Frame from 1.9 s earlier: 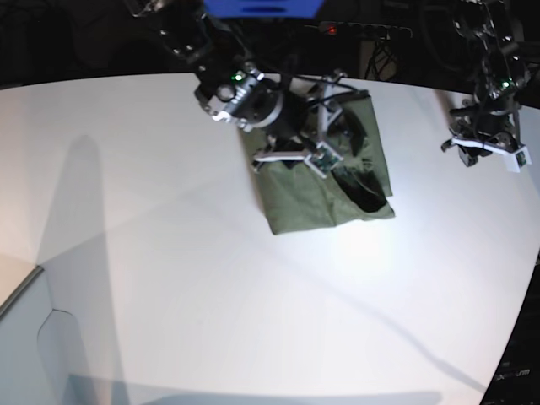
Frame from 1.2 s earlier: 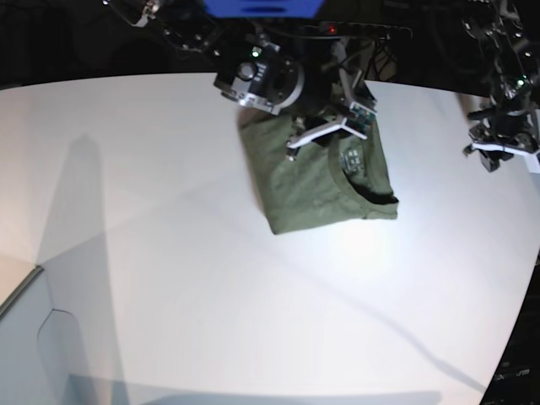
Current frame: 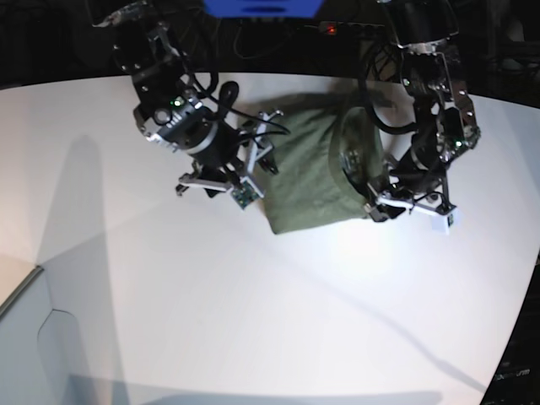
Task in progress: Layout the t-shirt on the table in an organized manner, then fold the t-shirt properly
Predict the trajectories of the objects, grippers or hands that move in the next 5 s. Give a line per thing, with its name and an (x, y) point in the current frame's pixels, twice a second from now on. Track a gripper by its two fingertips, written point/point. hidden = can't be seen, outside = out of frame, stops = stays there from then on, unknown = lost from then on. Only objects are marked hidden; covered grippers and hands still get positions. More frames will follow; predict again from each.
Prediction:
olive green t-shirt: (321, 164) (327, 161) (339, 155) (342, 154) (343, 153) (343, 153) (336, 171) (292, 202) (229, 207) (196, 188) (195, 186)
robot's left gripper: (394, 203)/(375, 215) (395, 201)/(393, 202) (416, 172)/(414, 174) (427, 140)/(407, 156) (412, 114)/(395, 134) (390, 120)/(370, 139) (377, 146)/(373, 150) (339, 226)/(333, 225) (253, 253)/(249, 248) (196, 220)/(196, 214) (207, 258)/(206, 236)
robot's right gripper: (272, 173)/(251, 188) (272, 172)/(251, 187) (272, 172)/(251, 188) (272, 174)/(252, 189) (272, 174)/(252, 189) (272, 174)/(251, 189) (250, 190)/(228, 204) (186, 214)/(163, 222) (127, 217)/(105, 219) (87, 193)/(66, 189) (90, 182)/(69, 178)

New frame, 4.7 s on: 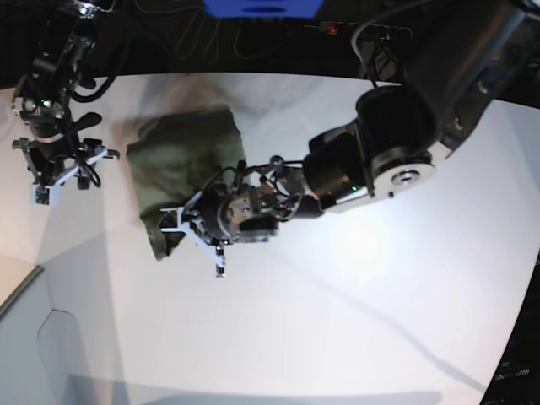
olive green t-shirt: (192, 177) (197, 192) (198, 194) (202, 195) (205, 195) stops
robot's left gripper: (203, 225)/(203, 219) (178, 283)/(173, 245) (245, 348)/(221, 316) (436, 226)/(402, 220) (472, 197)/(439, 197) (478, 171)/(445, 170) (505, 145)/(473, 150) (504, 145)/(473, 149) (503, 144)/(472, 149) (495, 135)/(470, 139) (473, 68)/(472, 68)
robot's right gripper: (87, 186)/(66, 183) (91, 181)/(70, 178) (104, 193)/(85, 191) (138, 182)/(121, 181) (145, 167)/(127, 168) (188, 182)/(186, 182) (203, 161)/(202, 161) (191, 166)/(190, 167) (167, 161)/(166, 161) (144, 171)/(143, 171) (147, 74)/(145, 74)

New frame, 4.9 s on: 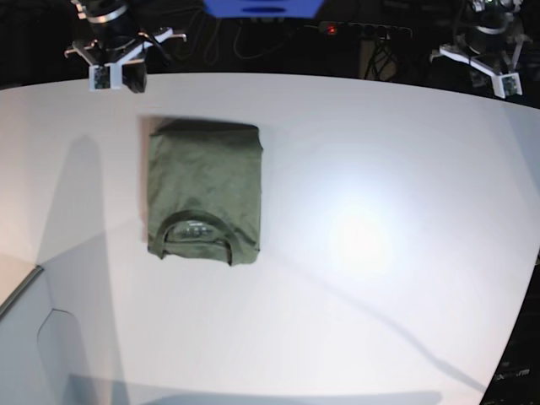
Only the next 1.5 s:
robot's left gripper: (476, 81)/(476, 81) (428, 23)/(428, 23) (373, 31)/(373, 31) (366, 27)/(366, 27)
robot's right gripper: (141, 88)/(140, 88) (181, 16)/(180, 17) (182, 8)/(181, 8) (151, 14)/(150, 14)

